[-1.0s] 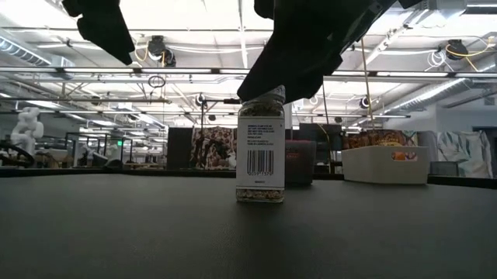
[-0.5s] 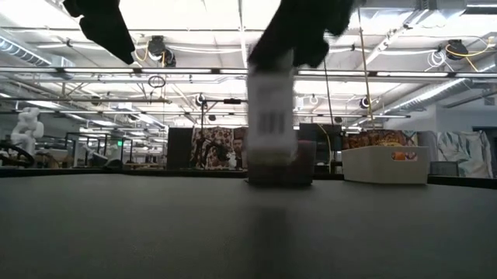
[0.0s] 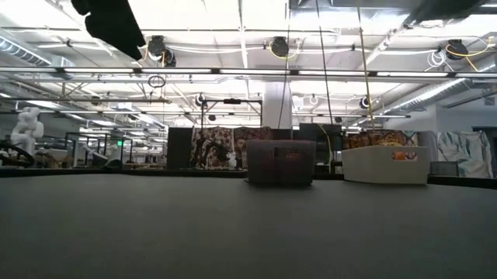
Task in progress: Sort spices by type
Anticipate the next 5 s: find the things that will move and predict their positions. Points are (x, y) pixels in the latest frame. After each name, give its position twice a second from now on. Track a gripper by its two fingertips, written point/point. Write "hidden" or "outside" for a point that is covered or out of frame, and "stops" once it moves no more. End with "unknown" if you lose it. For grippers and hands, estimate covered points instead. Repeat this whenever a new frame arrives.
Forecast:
left gripper: (140, 59)/(144, 44) (151, 52)/(159, 34) (158, 48)/(168, 28) (157, 45)/(169, 21) (157, 45)/(169, 21) outside outside outside outside (110, 6)/(104, 0) (118, 40)/(112, 14)

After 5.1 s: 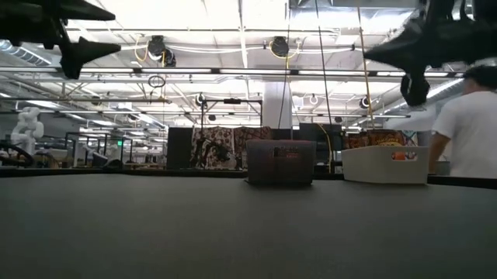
left gripper: (120, 48)/(114, 17) (129, 72)/(120, 41) (133, 81)/(124, 56) stops
right gripper: (364, 55)/(374, 56) (370, 83)/(380, 83) (377, 110)/(386, 109) (380, 120)/(388, 119) stops

